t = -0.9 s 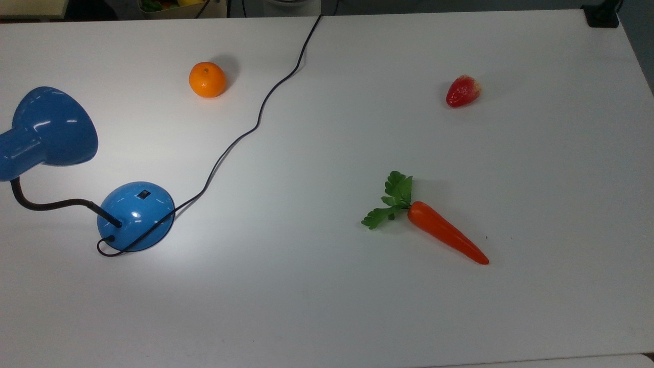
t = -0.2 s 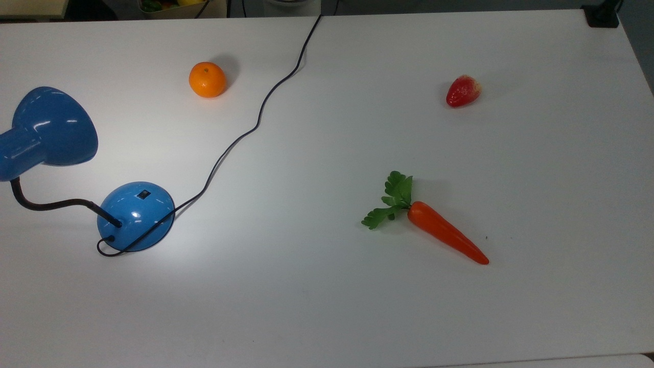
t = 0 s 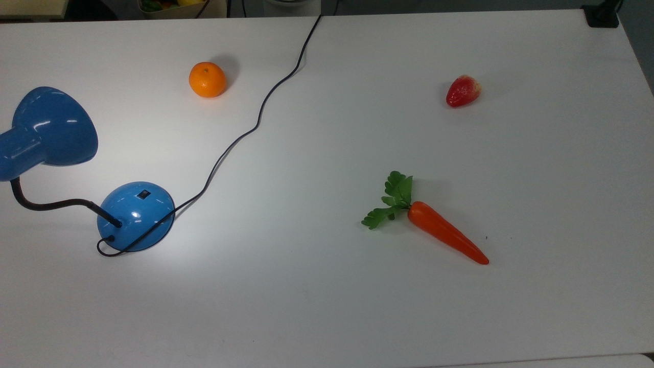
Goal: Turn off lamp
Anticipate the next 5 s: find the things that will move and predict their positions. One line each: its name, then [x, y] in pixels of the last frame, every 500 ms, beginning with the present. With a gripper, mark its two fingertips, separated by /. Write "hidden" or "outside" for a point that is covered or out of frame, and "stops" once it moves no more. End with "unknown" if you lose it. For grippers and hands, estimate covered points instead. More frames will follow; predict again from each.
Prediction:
gripper: outside outside [170, 30]/[176, 31] [160, 91]/[161, 91] [150, 134]/[151, 135] [147, 162]/[149, 163] [146, 180]/[147, 180] [149, 193]/[149, 193] [151, 195]/[152, 195] [149, 194]/[149, 194] [143, 192]/[144, 193]

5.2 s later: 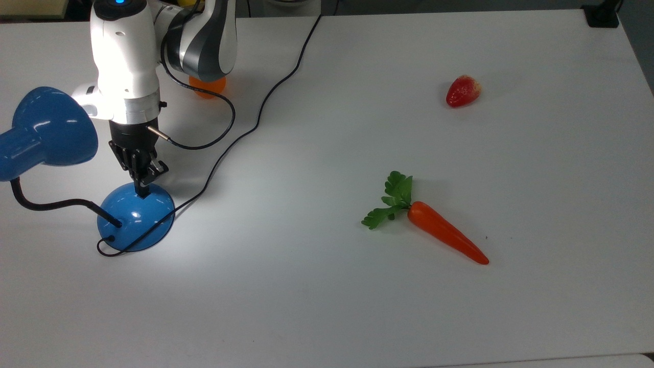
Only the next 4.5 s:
gripper: [143, 192]/[143, 193] [143, 193]/[144, 193] [144, 193]/[145, 193] [148, 191]/[149, 191] [149, 190]/[150, 190] [166, 171]/[167, 171] [166, 126]/[167, 127] [147, 55]/[178, 64] [152, 26]/[197, 36] [168, 26]/[217, 33]

